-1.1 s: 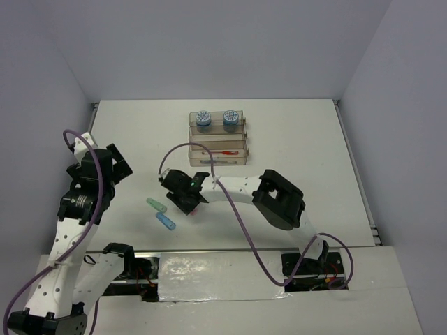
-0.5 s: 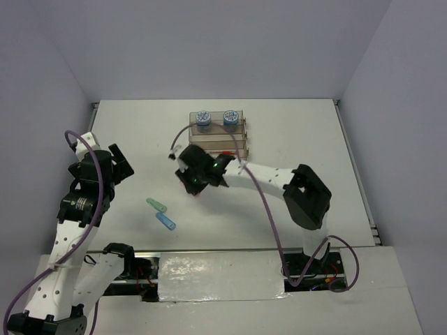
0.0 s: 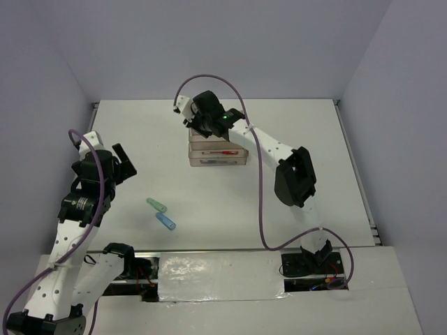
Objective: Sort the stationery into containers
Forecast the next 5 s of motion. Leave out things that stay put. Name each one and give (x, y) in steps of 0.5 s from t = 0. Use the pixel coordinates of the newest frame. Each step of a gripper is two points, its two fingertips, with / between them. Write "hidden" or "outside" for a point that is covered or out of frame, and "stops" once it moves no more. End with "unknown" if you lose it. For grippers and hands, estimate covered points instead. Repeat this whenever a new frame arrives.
robot's left gripper: (102, 173)/(127, 162) (106, 172)/(131, 162) (107, 171)/(132, 162) (77, 188)/(99, 169) (77, 188)/(99, 168) (79, 185)/(102, 167) (80, 184)/(103, 166) (81, 183)/(105, 165) (86, 179)/(110, 163) (86, 179)/(110, 163) (83, 182)/(106, 165)
robot's right gripper: (200, 130)/(203, 125) (215, 136)/(218, 130) (209, 142)/(219, 126) (147, 188)/(161, 168) (151, 205)/(162, 189) (154, 207)/(161, 197) (160, 204)/(163, 199) (185, 146)/(187, 141) (207, 135)/(209, 130) (209, 132)/(213, 122) (192, 149)/(208, 132)

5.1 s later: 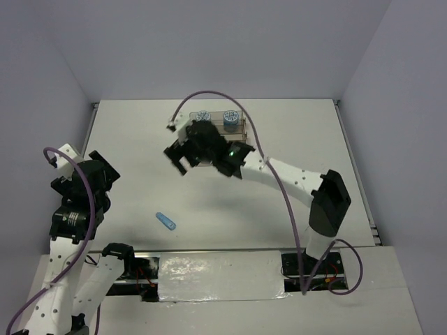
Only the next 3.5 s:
blue correction tape: (166, 221) (166, 221) (166, 221) hidden hidden hidden hidden (219, 136)
robot's left gripper: (81, 184)/(104, 167) (78, 186)/(101, 167) (78, 185)/(102, 167) (79, 183)/(102, 165) (84, 180)/(108, 163) (87, 178)/(112, 162) (89, 177)/(114, 162) (92, 176)/(118, 163)
robot's right gripper: (174, 162)/(191, 144) (159, 225)/(173, 210) (164, 226)/(170, 218) (179, 208)/(181, 202) (211, 131)/(213, 126) (215, 136)/(217, 128) (215, 139)/(226, 120) (278, 139)/(305, 139)

